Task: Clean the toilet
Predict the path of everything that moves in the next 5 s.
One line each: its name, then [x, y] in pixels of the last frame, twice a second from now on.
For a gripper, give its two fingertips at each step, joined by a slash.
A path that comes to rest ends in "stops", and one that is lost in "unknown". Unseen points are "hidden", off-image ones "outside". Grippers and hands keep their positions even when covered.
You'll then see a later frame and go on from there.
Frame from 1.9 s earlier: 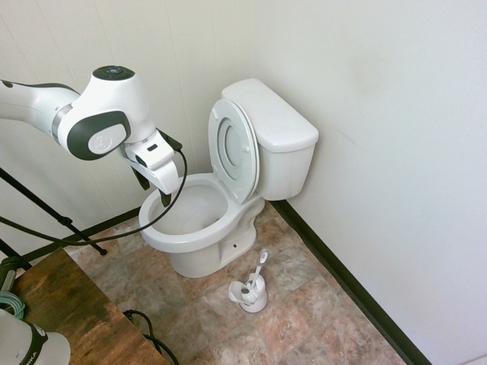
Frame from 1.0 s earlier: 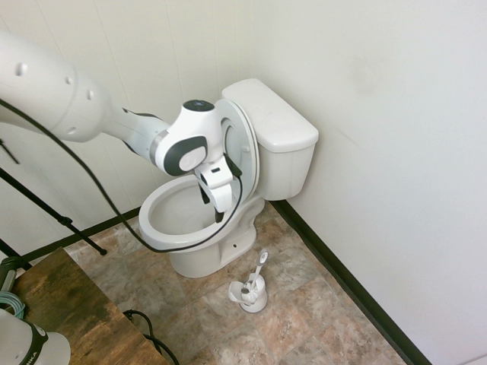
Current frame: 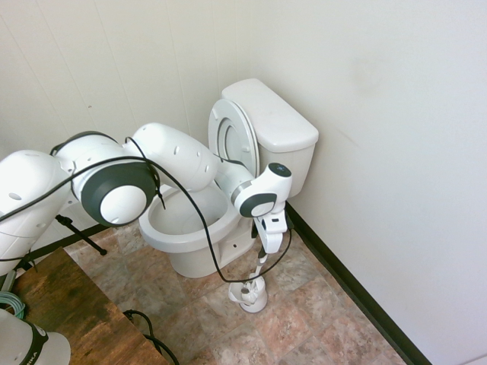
white toilet brush: [254, 278] [254, 278] [254, 278] [254, 278] [254, 277] [252, 275] [248, 269] [247, 253] [233, 227] [187, 178] [195, 178]
robot gripper: [253, 237]/[260, 258] [257, 245]/[264, 265] [259, 249]/[265, 266] [259, 252]/[263, 265] [259, 255]/[262, 264] [256, 256]/[257, 261] [247, 248]/[248, 253] [244, 228]/[245, 233] [224, 198]/[226, 203] [172, 145]/[175, 150] [182, 148]/[185, 152]

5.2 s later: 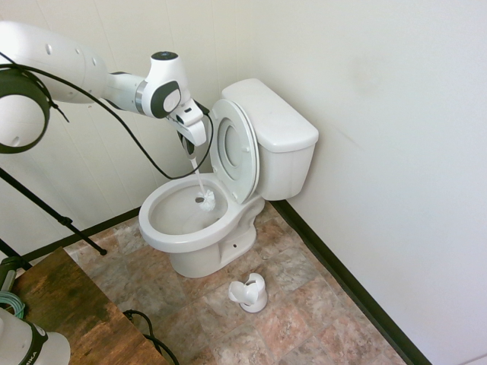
white toilet brush: [199, 179] [207, 191] [200, 189] [193, 195] [186, 205] [202, 209] [212, 201] [209, 196] [200, 188] [195, 172] [219, 199]
robot gripper: [188, 151]/[191, 154] [197, 163]/[199, 167] [188, 163]/[191, 167] [179, 170]/[182, 174] [171, 185]/[174, 190] [189, 193]/[192, 198] [203, 183]/[205, 187] [201, 175]/[203, 178] [190, 164]/[192, 168] [180, 144]/[183, 148] [204, 166]/[207, 171]

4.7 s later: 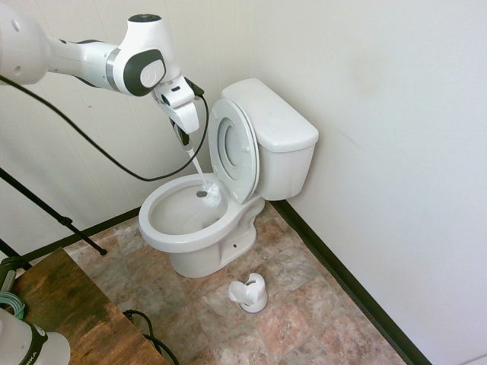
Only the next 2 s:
white toilet brush: [200, 171] [229, 212] [236, 231] [243, 248] [247, 261]
robot gripper: [183, 141]/[186, 145] [215, 179]/[217, 184] [228, 201]/[230, 206] [239, 222]/[241, 227] [247, 237]/[249, 243]

